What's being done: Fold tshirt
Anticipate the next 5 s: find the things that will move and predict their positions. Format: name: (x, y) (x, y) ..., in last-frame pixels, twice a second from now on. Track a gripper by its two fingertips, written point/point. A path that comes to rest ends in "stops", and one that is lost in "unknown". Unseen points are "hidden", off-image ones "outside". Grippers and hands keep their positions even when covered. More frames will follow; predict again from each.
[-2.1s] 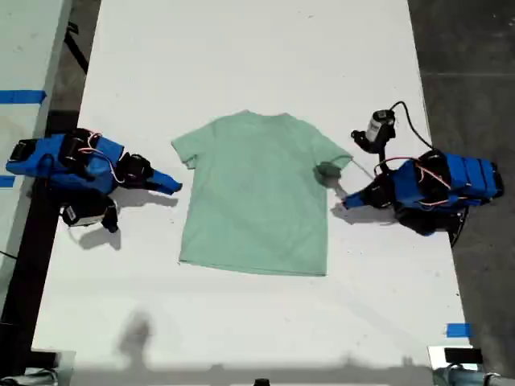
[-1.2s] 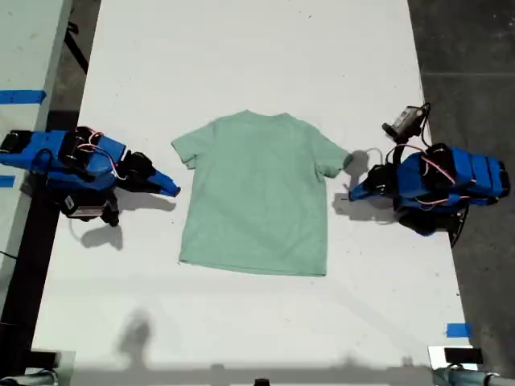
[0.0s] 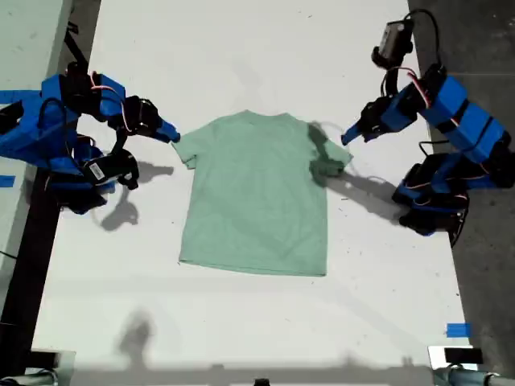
green t-shirt: (259, 193) (259, 193) (259, 193) (268, 191) (270, 190) (265, 192) (260, 193) (257, 193) (257, 193) (257, 193) (254, 190)
robot's left gripper: (170, 139)/(174, 139) (171, 141)/(175, 140) (173, 142)/(177, 142) (175, 141)/(178, 141) (175, 143)/(178, 143) (173, 143)/(177, 143) (174, 143)/(181, 142) (176, 143)/(192, 141) (181, 144)/(197, 143) (184, 146)/(199, 146) (179, 143)/(179, 143)
robot's right gripper: (366, 137)/(353, 138) (363, 147)/(340, 149) (361, 159)/(339, 162) (356, 154)/(354, 155) (342, 143)/(342, 144) (291, 156)/(290, 157) (286, 160)/(263, 168) (305, 146)/(286, 153) (306, 153)/(287, 161) (315, 157)/(299, 164) (328, 160)/(314, 166)

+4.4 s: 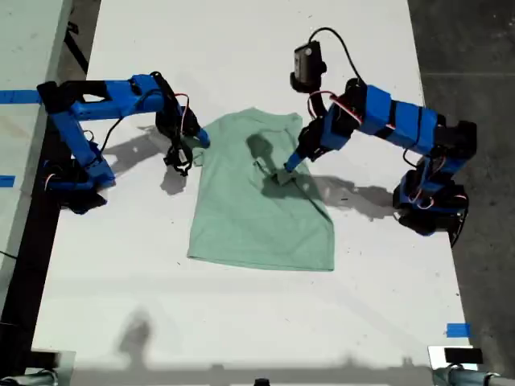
robot's left gripper: (185, 145)/(202, 144) (183, 144)/(184, 144) (198, 129)/(199, 129) (240, 151)/(248, 152) (222, 140)/(246, 141) (183, 191)/(204, 191) (185, 201)/(206, 201) (186, 200)/(206, 200) (185, 201)/(205, 202) (185, 202)/(205, 204) (187, 204)/(206, 206)
robot's right gripper: (311, 156)/(294, 164) (328, 160)/(313, 166) (327, 161)/(313, 166) (330, 165)/(316, 170) (331, 170)/(318, 175) (334, 192)/(317, 201) (338, 211)/(320, 218) (331, 224)/(316, 229) (326, 227)/(325, 227) (322, 222)/(321, 222) (286, 233)/(278, 237)

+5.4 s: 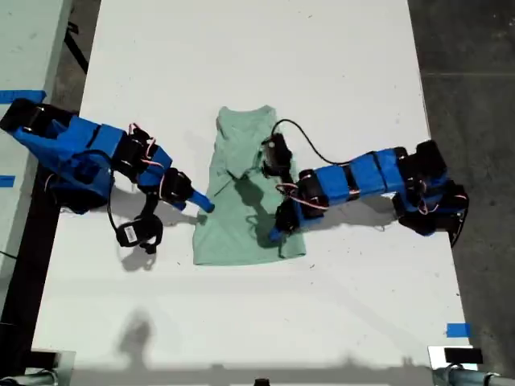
green t-shirt: (248, 190) (248, 190) (246, 190) (238, 190) (231, 192) (237, 191) stops
robot's left gripper: (185, 209)/(205, 211) (179, 219)/(198, 221) (193, 228)/(209, 231) (183, 223)/(184, 223) (183, 220)/(184, 220) (215, 230)/(221, 231) (195, 213)/(211, 217) (172, 228)/(187, 230) (178, 243)/(191, 245) (184, 256)/(198, 260) (183, 257)/(190, 259)
robot's right gripper: (295, 227)/(277, 237) (302, 218)/(285, 228) (304, 219)/(288, 228) (304, 220)/(288, 228) (305, 224)/(291, 233) (303, 226)/(289, 235) (304, 228)/(289, 237) (291, 234)/(276, 243) (277, 243)/(258, 253) (275, 249)/(257, 259) (263, 253)/(249, 261)

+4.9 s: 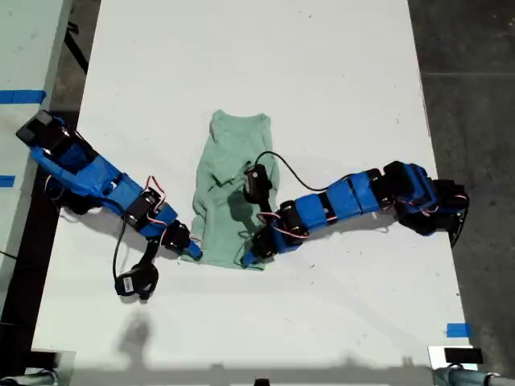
green t-shirt: (234, 191) (237, 191) (242, 186) (247, 181) (252, 177) (251, 169) stops
robot's left gripper: (183, 256)/(194, 260) (197, 264)/(198, 265) (213, 271)/(214, 272) (219, 258)/(220, 258) (233, 158)/(233, 159) (212, 99)/(234, 98) (175, 99)/(188, 94) (179, 193)/(179, 193) (172, 198)/(172, 198) stops
robot's right gripper: (265, 252)/(248, 262) (261, 254)/(260, 255) (284, 266)/(283, 267) (274, 243)/(273, 244) (274, 165)/(273, 165) (300, 121)/(275, 125) (356, 125)/(333, 125) (356, 183)/(343, 184) (342, 185)/(342, 185) (269, 188)/(269, 188) (271, 144)/(271, 144)

